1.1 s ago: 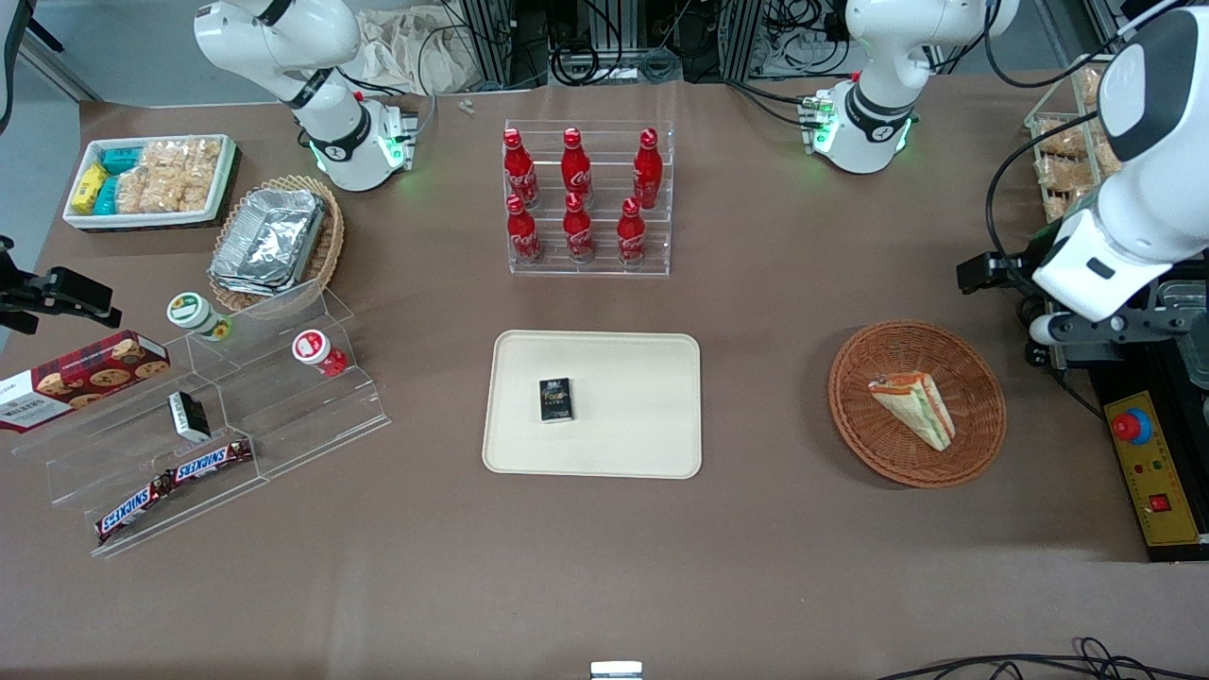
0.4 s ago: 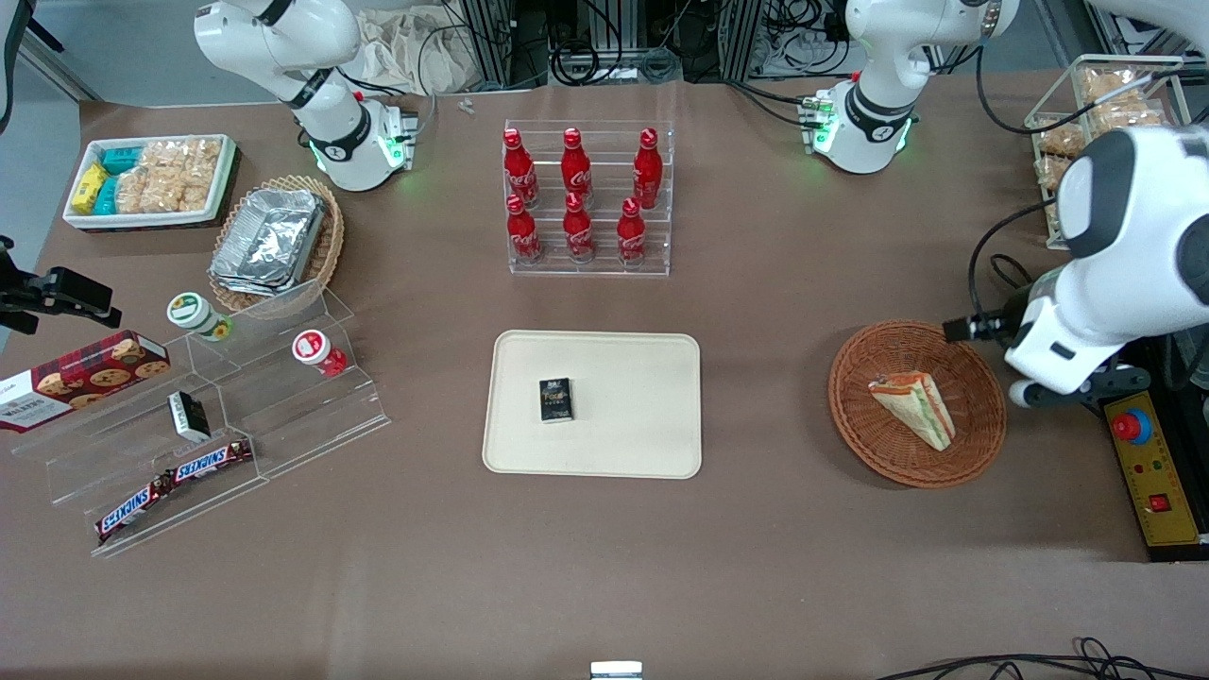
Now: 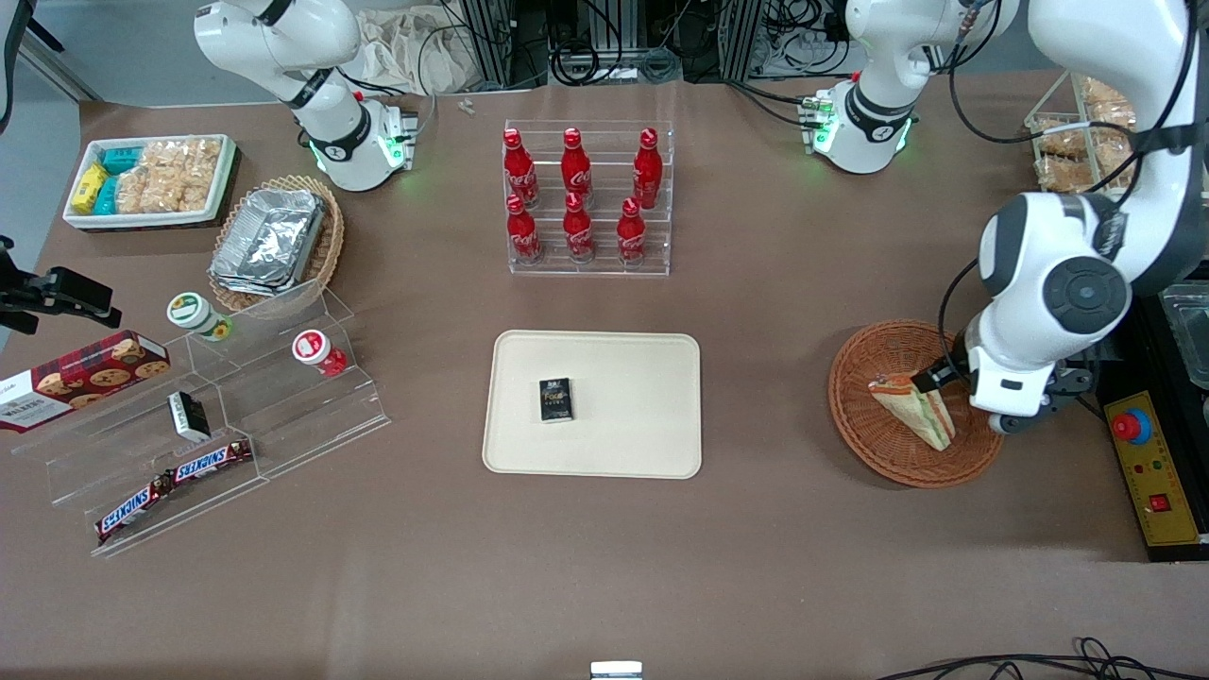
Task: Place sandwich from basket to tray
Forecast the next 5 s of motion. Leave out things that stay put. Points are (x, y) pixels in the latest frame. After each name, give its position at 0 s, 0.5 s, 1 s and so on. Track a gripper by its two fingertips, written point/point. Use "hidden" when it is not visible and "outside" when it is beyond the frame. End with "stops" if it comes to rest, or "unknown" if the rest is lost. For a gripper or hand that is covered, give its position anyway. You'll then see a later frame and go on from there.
wrapped triangular sandwich: (914, 406) (914, 406) (914, 406) (914, 406) (920, 405) (872, 395) (802, 382) (740, 387) (682, 406) (658, 416) (659, 417)
gripper: (932, 388)/(981, 356) (916, 401)/(956, 365) (908, 404)/(947, 369) (903, 406)/(938, 373) (912, 401)/(925, 391) (942, 383)/(953, 376) (843, 340)/(856, 337) (693, 363)/(704, 364) (664, 383)/(674, 384) (664, 393)/(675, 394) (651, 395)/(696, 396)

